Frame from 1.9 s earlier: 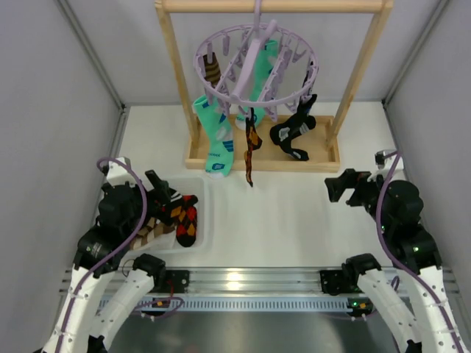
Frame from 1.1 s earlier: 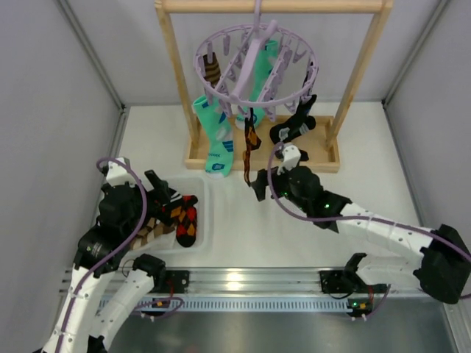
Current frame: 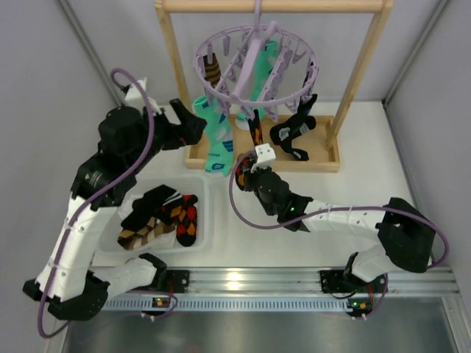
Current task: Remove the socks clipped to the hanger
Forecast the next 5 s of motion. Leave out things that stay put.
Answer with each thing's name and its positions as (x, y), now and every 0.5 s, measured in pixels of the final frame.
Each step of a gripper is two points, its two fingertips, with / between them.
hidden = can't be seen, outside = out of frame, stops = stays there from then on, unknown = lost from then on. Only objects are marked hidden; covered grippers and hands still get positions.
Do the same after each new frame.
red and orange argyle sock: (249, 151) (249, 159) (247, 166) (245, 170) (246, 189) (251, 191) (213, 197) (182, 220) (183, 216) stops
robot's left gripper: (177, 126)/(204, 121) (227, 120)/(257, 120) (233, 112)/(260, 111) (240, 111)/(259, 110) (247, 109)/(254, 109) (220, 135)/(248, 135) (121, 170)/(149, 157) (112, 177)/(141, 165) (185, 172)/(212, 173) (194, 143)/(217, 146) (218, 138)/(223, 140)
robot's right gripper: (243, 165)/(244, 165) (245, 176)/(246, 176) (239, 181)/(240, 181) (238, 184)/(239, 184) (240, 187)/(241, 187) (250, 190)/(251, 190) (196, 186)/(196, 186) (176, 215)/(189, 195) (246, 194)/(267, 176) (267, 206)/(285, 185) (267, 214)/(283, 190)

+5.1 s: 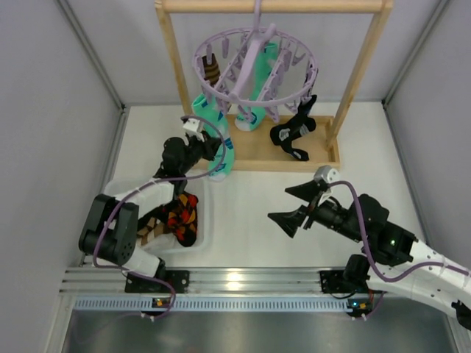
mint green sock: (218, 137) (250, 156) (253, 153) (262, 158) (261, 157) (260, 158) (258, 159) (248, 160) (226, 190) (176, 170) (158, 205)
brown striped sock: (212, 79) (211, 88) (212, 111) (213, 127) (208, 124) (210, 122) (206, 121) (214, 128) (214, 128) (218, 130) (211, 125)
second mint green sock: (259, 88) (257, 89) (241, 92) (221, 103) (230, 99) (226, 98) (228, 98) (224, 99) stops
black sock with blue marks: (294, 117) (293, 115) (284, 95) (272, 89) (277, 91) (276, 91) (276, 91) (274, 91) (272, 93) (272, 97) (273, 97)
second black sock: (299, 131) (300, 128) (301, 113) (296, 107) (296, 111) stops
robot's left gripper: (222, 139)/(223, 139) (255, 155)/(256, 156) (266, 173)/(267, 173) (266, 174)/(267, 174) (268, 176)/(268, 176) (270, 175)/(270, 175) (268, 179)/(268, 180) (244, 181)/(244, 181) (216, 186)/(216, 186) (154, 157)/(154, 157) (138, 204)/(158, 189)
robot's right gripper: (269, 212)/(285, 189) (291, 179)/(315, 164) (259, 130)/(290, 118) (258, 124)/(282, 114) (248, 120)/(266, 111) (247, 119)/(260, 112) (248, 114)/(254, 112) (255, 114)/(264, 110) (254, 118)/(274, 111) (272, 147)/(297, 137) (283, 155)/(308, 146)

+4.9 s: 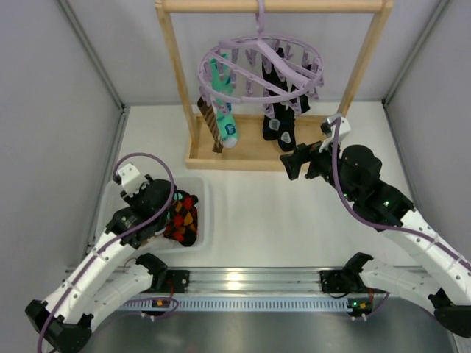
mint green sock: (159, 206) (153, 197) (150, 195) stops
brown striped sock: (211, 125) (208, 124) (210, 123) (208, 121) (242, 140) (270, 157) (274, 159) (279, 160) (281, 161) (283, 162) (279, 166)
second mint green sock: (224, 101) (226, 100) (226, 100) (226, 100) (223, 101) (216, 125) (218, 132) stops
black sock with blue marks: (273, 97) (274, 98) (274, 98) (274, 98) (274, 98) (249, 94) (233, 102) stops
second black sock: (293, 110) (293, 112) (293, 112) (293, 112) (292, 111) (279, 100) (261, 98) stops
robot's left gripper: (142, 198)/(153, 190) (132, 191)/(154, 173) (192, 154)/(218, 156) (214, 132)/(214, 132) (249, 148)/(249, 148) (275, 180)/(275, 180) (275, 178)/(275, 178) (282, 176)/(282, 176) (289, 177)/(289, 177) (292, 178)/(292, 178) (294, 182)/(294, 182)
robot's right gripper: (282, 155)/(308, 146) (283, 160)/(308, 150) (290, 168)/(315, 156) (294, 179)/(317, 163) (298, 170)/(322, 155) (297, 137)/(323, 125) (276, 127)/(298, 119) (260, 123)/(285, 114) (270, 123)/(290, 115) (273, 117)/(286, 112) (277, 114)/(285, 111)

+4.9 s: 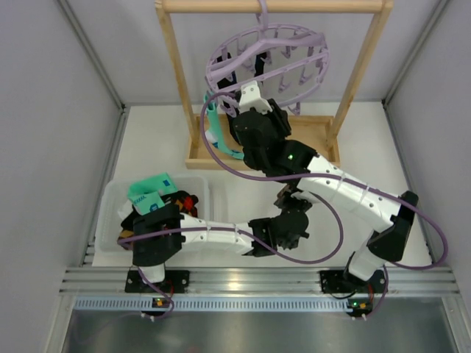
brown striped sock: (283, 163) (250, 192) (197, 197) (179, 209) (177, 210) (174, 213) (174, 213) (174, 213) (174, 213) (171, 209) (171, 209)
second mint green sock: (219, 132) (220, 131) (220, 131) (219, 131) (219, 131) (219, 131) (219, 131) (219, 129) (214, 129) (243, 150) (255, 153)
black sock with blue marks: (233, 103) (233, 105) (233, 105) (233, 105) (233, 105) (233, 105) (233, 105) (233, 105) (234, 108) (227, 122) (222, 124)
second black sock: (261, 98) (260, 100) (261, 101) (261, 101) (261, 101) (261, 101) (261, 101) (262, 101) (259, 108) (258, 103) (242, 104)
purple round clip hanger: (267, 68) (266, 69) (266, 69) (266, 69) (266, 69) (266, 69) (266, 69) (266, 70) (257, 74) (272, 68) (271, 64)
robot's left gripper: (294, 181)/(294, 181) (253, 180)/(253, 180) (189, 175)/(189, 175) (159, 199)/(159, 199) (156, 207)/(181, 194) (173, 179)/(200, 172) (212, 147)/(238, 150) (214, 130)/(225, 129) (218, 122)/(218, 122) (249, 154)/(249, 154) (260, 177)/(260, 177)
robot's right gripper: (276, 114)/(285, 111) (276, 125)/(299, 119) (293, 140)/(323, 135) (285, 147)/(314, 141) (285, 150)/(314, 143) (294, 148)/(325, 143) (302, 161)/(334, 153) (298, 172)/(327, 159) (298, 173)/(326, 160) (308, 169)/(336, 157) (295, 146)/(327, 135)

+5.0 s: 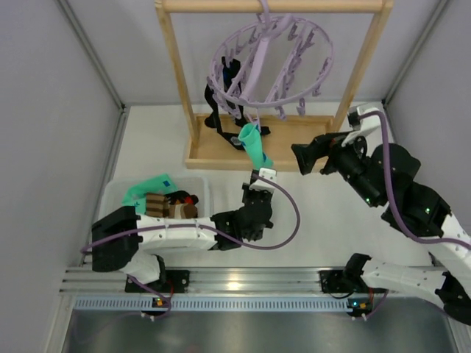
second mint green sock: (256, 153) (258, 154) (259, 156) (261, 169) (251, 179) (221, 184) (171, 173) (177, 200) (182, 208) stops
second black sock: (240, 104) (233, 104) (233, 104) (234, 104) (233, 106) (231, 109) (233, 106) (235, 103) stops
robot's left gripper: (259, 177)/(260, 177) (262, 180)/(262, 180) (262, 181)/(262, 181) (265, 182)/(265, 182) (261, 191)/(261, 191) (230, 179)/(230, 179) (159, 157)/(159, 157) (166, 176)/(166, 176) (171, 206)/(171, 206) (165, 208)/(182, 196) (156, 198)/(178, 184)
robot's right gripper: (293, 144)/(325, 134) (258, 125)/(287, 114) (244, 127)/(269, 115) (249, 120)/(266, 113) (253, 114)/(264, 110) (258, 128)/(286, 119) (277, 140)/(309, 132) (281, 146)/(312, 139) (278, 156)/(308, 148) stops

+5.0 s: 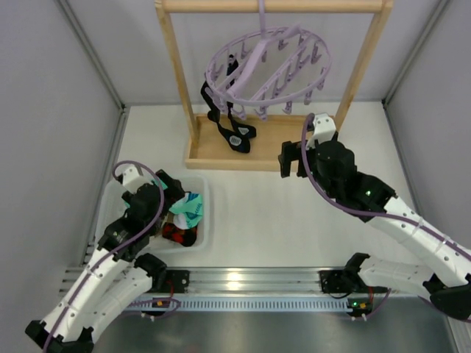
black sock with blue marks: (223, 124) (223, 124) (223, 123) (224, 120) (224, 120) (226, 127) (245, 144) (272, 154) (284, 158) (293, 160) (296, 162)
second black sock: (235, 102) (235, 102) (235, 102) (239, 101) (242, 101) (240, 101) (238, 113) (235, 132) stops
purple round clip hanger: (268, 68) (269, 67) (269, 67) (271, 67) (267, 70) (262, 71) (265, 69) (268, 64) (259, 63) (265, 63) (264, 63)
robot's left gripper: (155, 196)/(178, 182) (182, 159)/(207, 153) (207, 137)/(230, 133) (211, 126)/(222, 124) (220, 121)/(220, 121) (227, 128)/(228, 128) (248, 163)/(248, 163) (278, 189)/(278, 189) (289, 185)/(290, 185) (298, 185)/(298, 185) (301, 184)/(301, 185)
robot's right gripper: (280, 156)/(310, 148) (282, 157)/(312, 150) (278, 174)/(302, 160) (268, 182)/(289, 166) (267, 183)/(287, 167) (273, 182)/(293, 165) (291, 179)/(312, 162) (304, 159)/(331, 147) (281, 126)/(310, 119) (268, 117)/(296, 107) (266, 123)/(288, 111)

